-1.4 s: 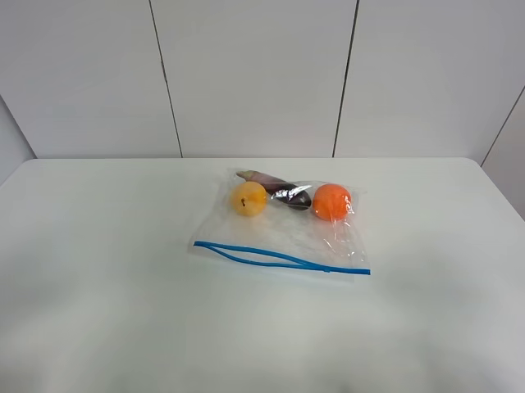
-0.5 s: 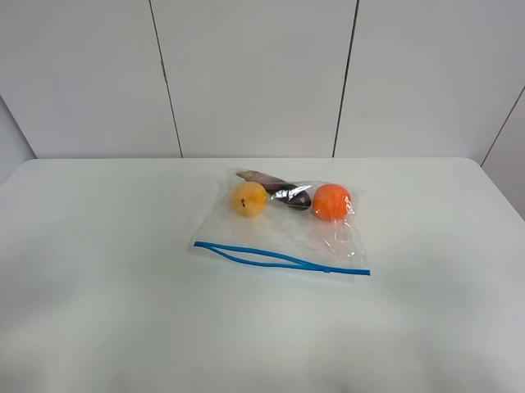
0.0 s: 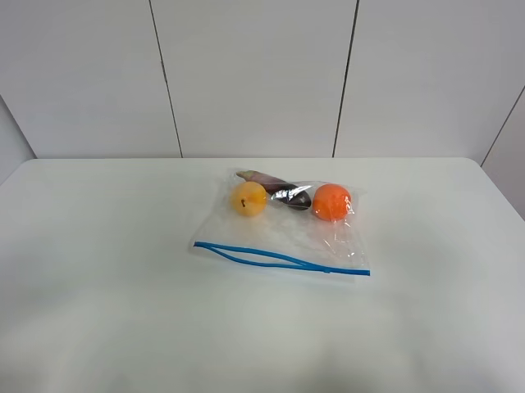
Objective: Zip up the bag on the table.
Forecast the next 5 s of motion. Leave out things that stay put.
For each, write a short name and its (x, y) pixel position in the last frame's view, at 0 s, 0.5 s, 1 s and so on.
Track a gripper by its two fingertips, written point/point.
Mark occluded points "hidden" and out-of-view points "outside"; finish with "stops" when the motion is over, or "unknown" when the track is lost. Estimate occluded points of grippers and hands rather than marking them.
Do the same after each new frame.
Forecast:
right gripper: outside outside outside (363, 240)/(410, 261) (346, 244)/(387, 270) (337, 247)/(372, 272) (336, 250)/(363, 270) (335, 251)/(358, 269) (333, 249)/(354, 266) (331, 244)/(347, 260) (332, 243)/(341, 255)

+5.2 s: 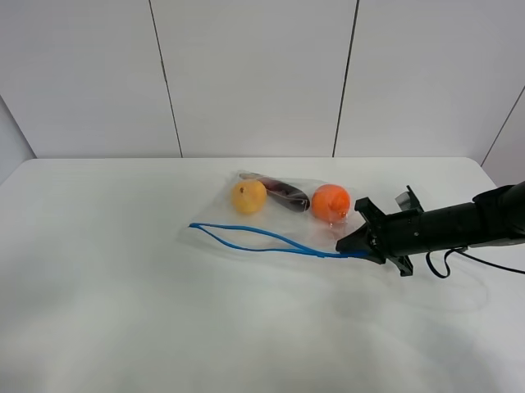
clear zip bag with blue zipper, holding produce: (279, 215) (278, 213) (278, 211) (278, 204) (280, 201) (280, 202) (280, 203) (280, 203) (280, 204) stops
right gripper: (336, 247)/(340, 251) (336, 243)/(338, 247) (335, 239)/(337, 242) (332, 224)/(334, 227) (337, 217)/(339, 220) (337, 217)/(338, 221) (336, 218)/(338, 222) (336, 219)/(338, 222) (336, 221)/(338, 225) (336, 224)/(338, 227) (337, 226)/(338, 229)

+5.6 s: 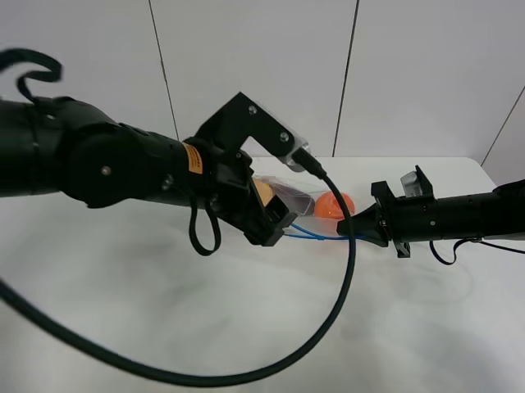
left gripper: (294, 216)/(259, 183) (325, 234)/(294, 199) (343, 249)/(315, 212) (338, 258)/(314, 218) (337, 260)/(315, 220) (335, 262)/(315, 221) (334, 264)/(316, 223) (328, 256)/(316, 228) (320, 244)/(317, 235) (301, 235)/(299, 232) (272, 227)/(271, 223)

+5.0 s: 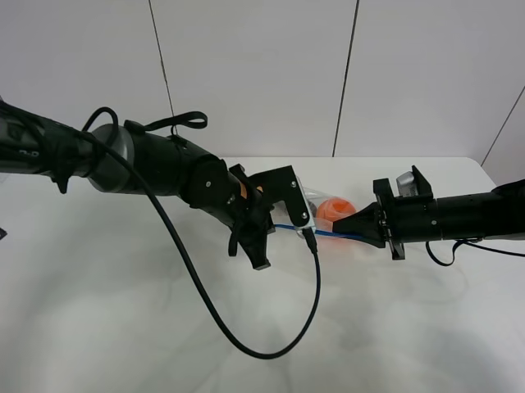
left gripper: (272, 227)/(271, 223) (243, 215)/(241, 212) (213, 204)/(211, 201) (195, 197)/(193, 194) (192, 196)/(190, 192) (182, 199)/(175, 195) (173, 201)/(160, 198) (151, 199)/(136, 203) (121, 194)/(104, 210) (87, 178)/(70, 204) (56, 144)/(40, 172)
right gripper: (332, 226)/(334, 230) (331, 226)/(333, 230) (330, 225)/(332, 229) (330, 226)/(332, 230) (331, 228)/(332, 232) (333, 230)/(334, 234) (335, 233)/(336, 237) (336, 236)/(337, 240) stops

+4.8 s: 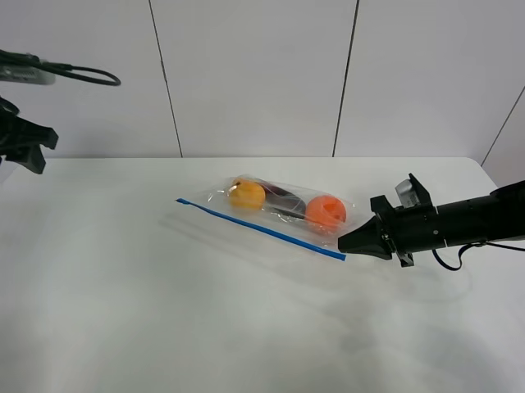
right gripper: (338, 242)/(339, 246) (337, 238)/(338, 242) (337, 239)/(338, 243) (337, 240)/(338, 244) (337, 241)/(339, 245) (337, 241)/(339, 245) (337, 241)/(339, 245) (337, 241)/(339, 245) (331, 225)/(343, 246) (325, 211)/(346, 245) (324, 206)/(342, 239)

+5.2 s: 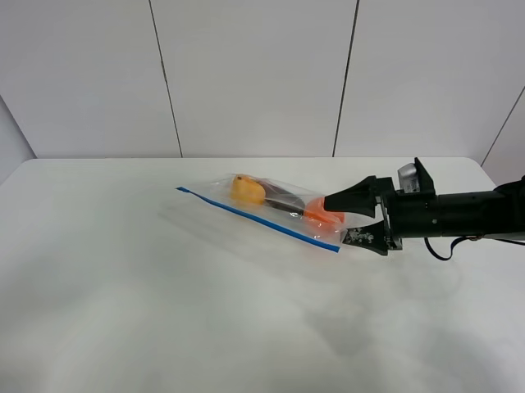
right gripper: (324, 204)/(341, 237) (374, 205)/(391, 234) (394, 204)/(422, 219) (426, 193)/(472, 200) (447, 201)/(502, 208) (453, 187)/(510, 194) (458, 173)/(518, 180) (451, 169)/(507, 176) (450, 166)/(504, 172) (453, 172)/(512, 178) (455, 176)/(517, 183)

